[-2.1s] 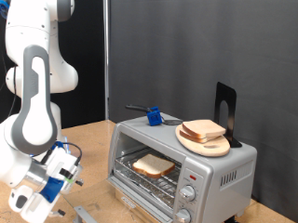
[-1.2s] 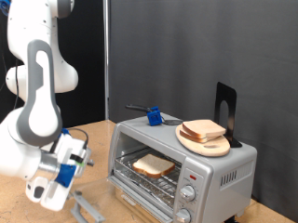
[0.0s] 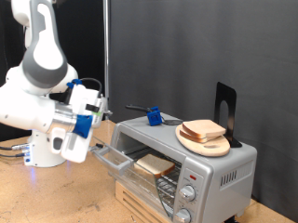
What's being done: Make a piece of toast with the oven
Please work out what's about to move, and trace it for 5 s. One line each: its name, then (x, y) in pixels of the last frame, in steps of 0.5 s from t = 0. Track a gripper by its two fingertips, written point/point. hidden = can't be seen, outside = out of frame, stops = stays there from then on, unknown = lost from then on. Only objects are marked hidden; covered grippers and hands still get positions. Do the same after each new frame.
glass oven door with handle: (131, 176) (136, 173) (145, 169) stops
gripper: (102, 146)/(110, 118) (111, 145)/(119, 119) (116, 137)/(124, 111) (102, 135)/(111, 108) (99, 127)/(104, 100) (88, 145)/(92, 116) (91, 159)/(97, 129) (104, 162)/(109, 132) (115, 170)/(119, 139) (124, 182)/(127, 150) (137, 209)/(141, 174)

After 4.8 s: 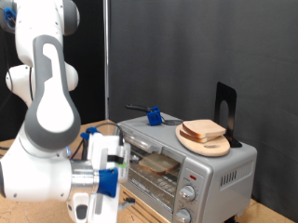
gripper: (132, 197)/(136, 163) outside/(147, 189) outside/(151, 202) outside/(154, 209) outside/(163, 208) outside/(172, 207) outside/(178, 206) outside/(181, 206) outside/(181, 215) (181, 221)/(181, 218) (181, 221)/(181, 217)

